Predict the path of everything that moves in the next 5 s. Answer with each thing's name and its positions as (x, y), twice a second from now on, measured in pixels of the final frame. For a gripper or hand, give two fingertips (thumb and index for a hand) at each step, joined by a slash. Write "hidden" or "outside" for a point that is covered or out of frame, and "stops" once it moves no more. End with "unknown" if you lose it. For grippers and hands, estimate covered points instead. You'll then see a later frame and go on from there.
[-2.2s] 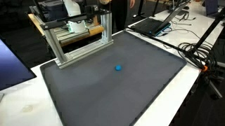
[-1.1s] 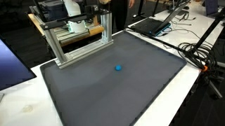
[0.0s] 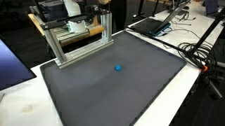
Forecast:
gripper: outside outside (89, 1)/outside (89, 2)/outside (89, 4)/(101, 2) (90, 6)/(102, 4) (90, 8)/(101, 6) (89, 9)/(101, 6) (88, 10)/(100, 8) (89, 10)/(99, 9) (91, 11)/(97, 10)

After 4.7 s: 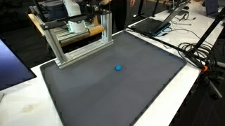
wooden roller: (96, 27) (96, 27) (96, 27) (97, 27) (99, 26) (105, 26) (117, 29) (120, 35) (121, 42) (121, 49) (122, 53)
gripper: (90, 11)/(97, 10) (91, 11)/(97, 10) (91, 13)/(98, 12) (92, 13)/(97, 12) (94, 11)/(99, 10) (99, 8)/(106, 7) (113, 12)/(119, 10) (118, 20)/(124, 18) (117, 26)/(123, 24) (118, 34)/(124, 32) (119, 39)/(125, 36)

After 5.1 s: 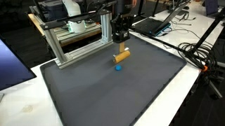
wooden roller: (122, 54) (121, 57) (121, 60) (121, 62) (121, 63) (121, 64) (121, 64) (120, 63) (119, 63) (118, 62) (115, 61)
gripper: (119, 39)/(125, 37) (119, 44)/(124, 41) (118, 47)/(123, 44) (118, 49)/(124, 47) (119, 51)/(124, 48) (118, 51)/(124, 49) (118, 51)/(123, 48) (117, 51)/(123, 48) (117, 51)/(122, 48) (115, 50)/(121, 47) (113, 50)/(119, 47)

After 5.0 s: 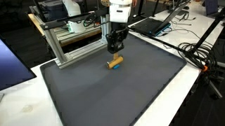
wooden roller: (115, 61) (114, 60) (116, 61) (117, 61) (118, 62) (119, 62) (119, 63) (119, 63) (120, 64) (121, 64) (117, 61)
gripper: (113, 50)/(119, 47) (113, 50)/(118, 47) (115, 50)/(121, 47) (115, 50)/(121, 47) (116, 50)/(122, 47) (117, 51)/(122, 48) (117, 51)/(123, 48) (117, 51)/(123, 49) (118, 52)/(124, 49) (119, 52)/(124, 49) (116, 50)/(121, 47)

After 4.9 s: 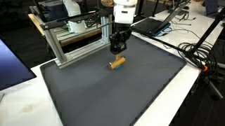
wooden roller: (117, 62) (115, 60) (115, 60) (112, 52) (110, 46) (112, 50) (115, 53) (117, 56) (118, 57) stops
human hand: outside outside outside (132, 5)/(133, 7) (128, 2)/(129, 5) outside outside outside outside (139, 6)/(140, 8) (136, 6)/(137, 8)
gripper: (116, 50)/(122, 47) (114, 50)/(119, 47) (114, 50)/(119, 47) (110, 38)/(115, 35) (110, 29)/(113, 26) (112, 28)/(114, 25) (117, 34)/(116, 31) (120, 40)/(116, 38) (122, 41)/(117, 38) (122, 44)/(117, 41) (122, 44)/(117, 41)

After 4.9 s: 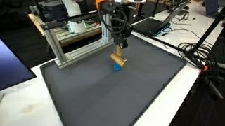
wooden roller: (118, 58) (119, 62) (119, 64) (119, 64) (120, 63) (120, 64) (119, 65) (119, 65) stops
gripper: (122, 44)/(117, 41) (123, 49)/(118, 45) (124, 52)/(119, 48) (124, 52)/(119, 48) (125, 52)/(120, 48) (124, 53)/(119, 49) (123, 53)/(118, 49) (123, 54)/(118, 50) (123, 54)/(118, 50) stops

